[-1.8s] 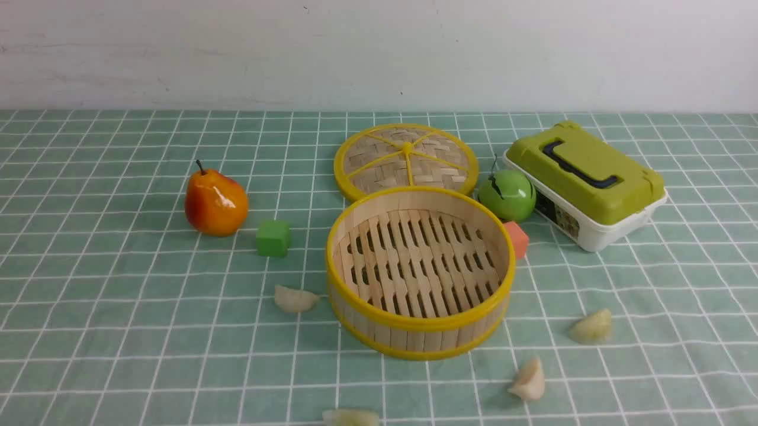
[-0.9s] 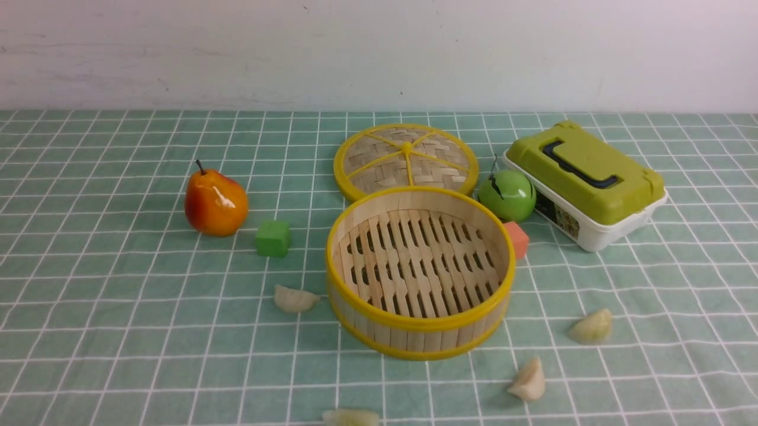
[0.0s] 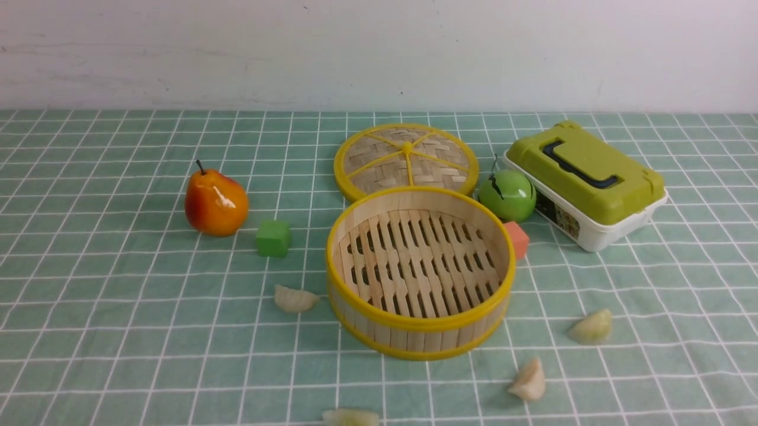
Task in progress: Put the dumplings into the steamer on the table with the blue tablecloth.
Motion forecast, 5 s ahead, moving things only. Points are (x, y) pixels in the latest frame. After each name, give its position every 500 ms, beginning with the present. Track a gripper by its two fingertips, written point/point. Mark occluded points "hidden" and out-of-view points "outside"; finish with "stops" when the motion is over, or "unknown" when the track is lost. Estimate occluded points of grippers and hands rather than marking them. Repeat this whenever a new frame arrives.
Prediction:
white dumpling: (296, 299) (296, 299) (296, 299) (296, 299) (296, 299) (296, 299) (321, 273) (383, 206) (431, 244) (440, 255) (441, 254)
robot's left gripper: outside outside outside/(58, 418) (80, 368)/(80, 367) (183, 334)/(207, 334) (263, 289)/(313, 273) (282, 304)/(297, 299) (334, 176)/(352, 176) (437, 241)/(454, 242) (395, 154)/(457, 165) (327, 358)/(354, 403)
robot's right gripper: outside outside outside outside (642, 369)/(642, 368) (644, 372)/(645, 372) (637, 379)/(638, 378) (640, 385)/(642, 384) (750, 411)/(752, 408) outside (752, 382)/(757, 378)

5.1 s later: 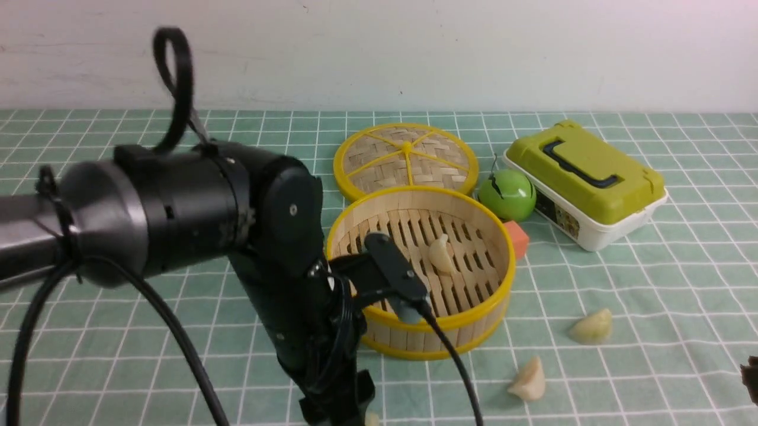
pale green dumpling: (351, 418) hidden hidden hidden (399, 256) stops
white dumpling: (528, 381) (528, 381) (528, 381) (528, 381) (528, 381) (528, 381) (530, 397) (533, 409) (439, 272) (443, 283) (442, 282)
robot's left gripper: (334, 379)/outside (361, 422)/outside (376, 366)/(392, 389) (385, 243)/(410, 252) (366, 246)/(410, 264) (300, 259)/(332, 270) (214, 407)/(214, 407) (204, 408)/(204, 408) (196, 419)/(196, 419) (193, 425)/(193, 425) (192, 425)/(192, 425)
robot's right gripper: (751, 381)/(756, 376) (751, 384)/(756, 379) (753, 384)/outside outside (722, 404)/(728, 398) (588, 359)/(613, 349) (509, 393)/(563, 390) (511, 398)/(530, 394) (423, 265)/(439, 259) (422, 292)/(472, 269) (600, 317)/(643, 315)

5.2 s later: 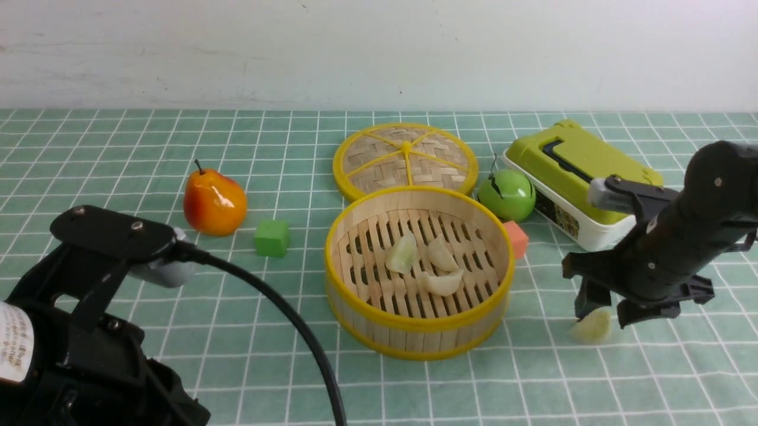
pale green dumpling: (591, 327) (585, 335) (536, 319) (437, 302) stops
robot's left gripper: (193, 425)/(193, 425) (190, 422)/(191, 423) outside outside outside outside stops
robot's right gripper: (579, 311)/(619, 317) (574, 322)/(600, 328) (522, 230)/(534, 227) (443, 249)/(454, 246) (511, 164)/(519, 162) (721, 223)/(721, 223) outside outside outside outside outside

